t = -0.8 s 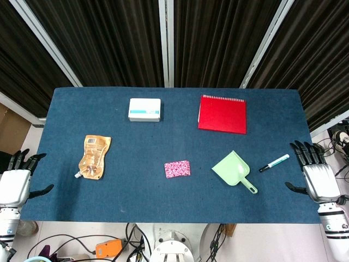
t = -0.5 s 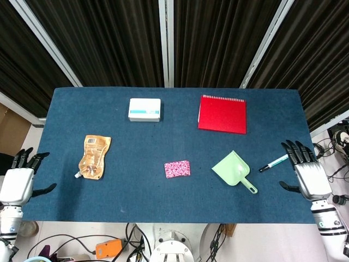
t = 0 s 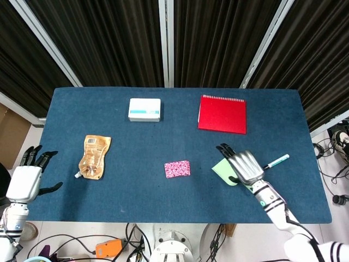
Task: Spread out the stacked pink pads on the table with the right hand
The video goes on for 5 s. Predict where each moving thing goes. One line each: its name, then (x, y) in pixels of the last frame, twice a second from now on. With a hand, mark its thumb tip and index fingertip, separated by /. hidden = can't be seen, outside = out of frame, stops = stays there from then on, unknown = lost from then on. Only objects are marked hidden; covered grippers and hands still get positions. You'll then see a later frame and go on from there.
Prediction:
pink patterned pad: (177, 169) (177, 169) (177, 169) (177, 169) (176, 170) (192, 157) (204, 150) (209, 150) stops
right robot hand: (229, 177)/(216, 147) (201, 176)/(191, 153) (178, 176)/(170, 158) (178, 176)/(171, 159) (178, 176)/(170, 159) (195, 165)/(188, 146) (208, 159)/(201, 138) (209, 160)/(201, 138) (191, 171)/(182, 149) (180, 176)/(171, 158) (178, 176)/(170, 159)

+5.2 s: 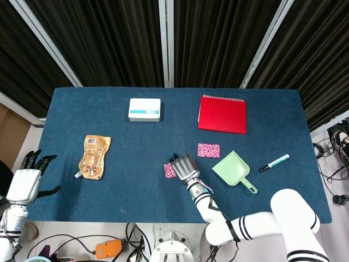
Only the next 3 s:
pink patterned pad: (177, 169) (177, 170) (176, 170) (175, 169) (182, 168) (198, 194) (200, 193)
right robot hand: (178, 176)/(170, 160) (178, 177)/(170, 160) (177, 177)/(169, 160) (178, 176)/(170, 158) (184, 177)/(176, 156) (203, 202)/(193, 184) (204, 202)/(193, 185)

